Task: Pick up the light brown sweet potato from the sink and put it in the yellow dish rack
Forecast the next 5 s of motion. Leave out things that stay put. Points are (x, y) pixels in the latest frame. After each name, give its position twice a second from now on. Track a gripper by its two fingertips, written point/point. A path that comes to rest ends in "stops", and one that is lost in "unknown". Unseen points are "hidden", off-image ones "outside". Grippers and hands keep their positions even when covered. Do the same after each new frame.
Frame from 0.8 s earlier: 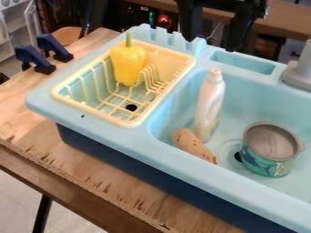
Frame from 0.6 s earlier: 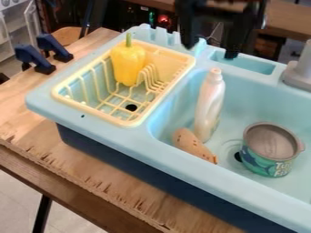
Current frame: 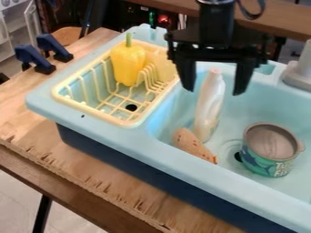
light brown sweet potato: (193, 147) (193, 147) (193, 147) (193, 147) (193, 147) (208, 148) (233, 115) (204, 47) (147, 39) (134, 70) (133, 85)
black robot gripper: (190, 91)/(237, 95) (196, 115)/(243, 116) (189, 127)/(233, 127) (181, 139)/(222, 138) (174, 151)/(211, 148) (190, 153)/(224, 149) (214, 118)/(250, 114) (187, 48)/(224, 48) (131, 38)/(163, 42) (122, 66)/(149, 75) (122, 81)/(148, 89)

